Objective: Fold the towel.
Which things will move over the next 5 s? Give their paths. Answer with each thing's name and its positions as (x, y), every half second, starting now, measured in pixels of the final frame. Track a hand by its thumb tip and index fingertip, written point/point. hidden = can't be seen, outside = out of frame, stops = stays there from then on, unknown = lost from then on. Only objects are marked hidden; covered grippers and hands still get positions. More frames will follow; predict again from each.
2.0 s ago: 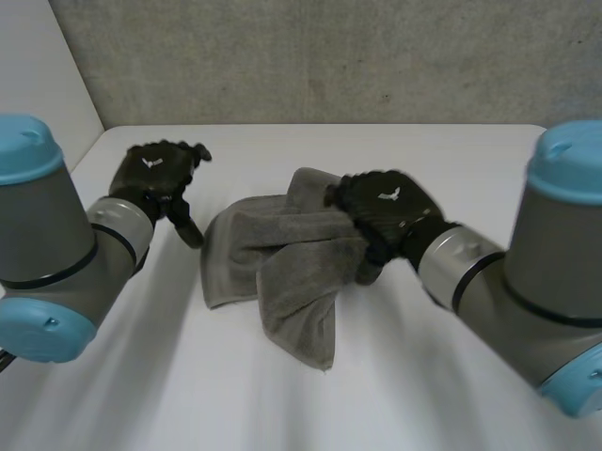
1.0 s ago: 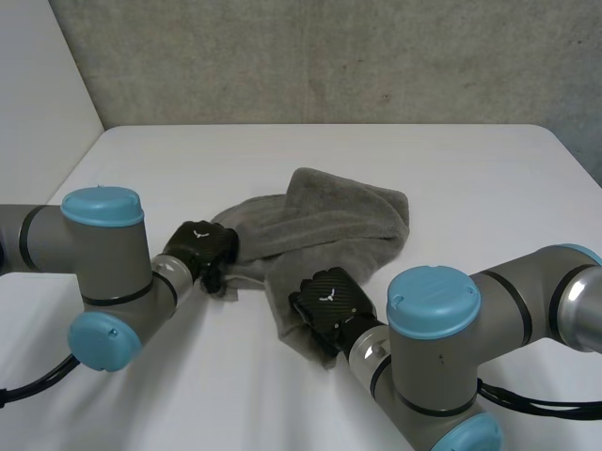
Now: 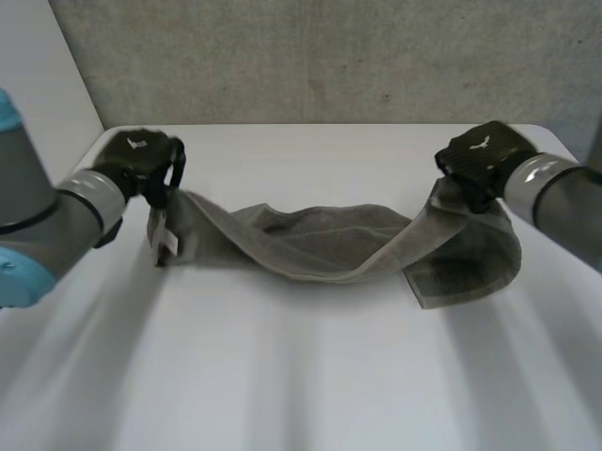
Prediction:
gray towel: (343, 242) (319, 219) (301, 204) (309, 217) (313, 225) (313, 224) (313, 220) (307, 233) (306, 236) (307, 235) (315, 222)
left robot hand: (161, 204)/(175, 186) (159, 216)/(171, 198) (157, 229)/(168, 211) (153, 249)/(166, 228) (150, 260)/(165, 238) (150, 259)/(165, 238) (154, 267)/(171, 240) (170, 308)/(206, 243) (174, 313)/(208, 253) (169, 284)/(186, 254) (150, 255)/(167, 224)
right robot hand: (473, 206)/(446, 175) (459, 221)/(431, 189) (451, 241)/(421, 205) (465, 279)/(434, 227) (463, 308)/(429, 248) (449, 305)/(419, 259) (481, 261)/(461, 218) (485, 264)/(463, 216) (488, 265)/(466, 216) (483, 267)/(461, 218) (499, 241)/(480, 197)

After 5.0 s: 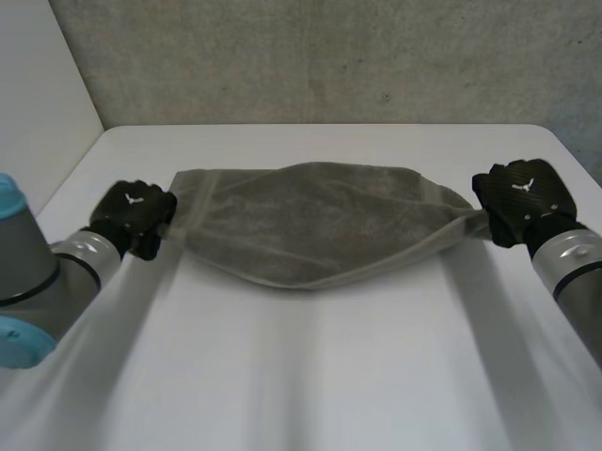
gray towel: (315, 222) (322, 177) (329, 132) (313, 158) (329, 231) (329, 254) (324, 242) (322, 242) (332, 243) (359, 245) (384, 246)
left robot hand: (150, 255)/(167, 224) (133, 169)/(148, 135) (115, 83)/(128, 46) (134, 174)/(146, 141) (92, 242)/(112, 202) (149, 252)/(164, 223) (157, 230)/(167, 185) (166, 257)/(179, 181) (164, 285)/(183, 200) (163, 282)/(181, 195) (167, 253)/(181, 162)
right robot hand: (499, 241)/(480, 197) (534, 147)/(520, 107) (569, 54)/(560, 17) (508, 180)/(488, 148) (574, 226)/(548, 195) (497, 235)/(474, 211) (476, 208)/(463, 166) (482, 237)/(466, 174) (512, 274)/(491, 224) (546, 263)/(530, 227) (470, 212)/(448, 176)

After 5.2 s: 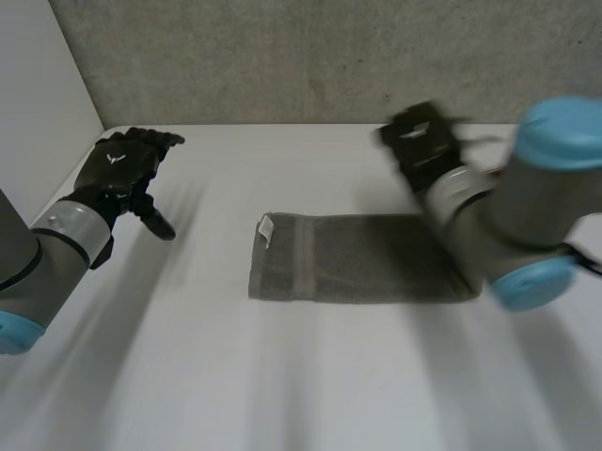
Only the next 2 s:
gray towel: (393, 246) (366, 251) (345, 254) (323, 253) (300, 252)
left robot hand: (169, 235)/(182, 141) (196, 244)/(210, 150) (215, 250)/(231, 156) (211, 243)/(224, 145) (198, 227)/(205, 127)
right robot hand: (411, 181)/(384, 141) (437, 258)/(409, 204) (439, 284)/(414, 232) (358, 268)/(331, 224) (268, 290)/(227, 235)

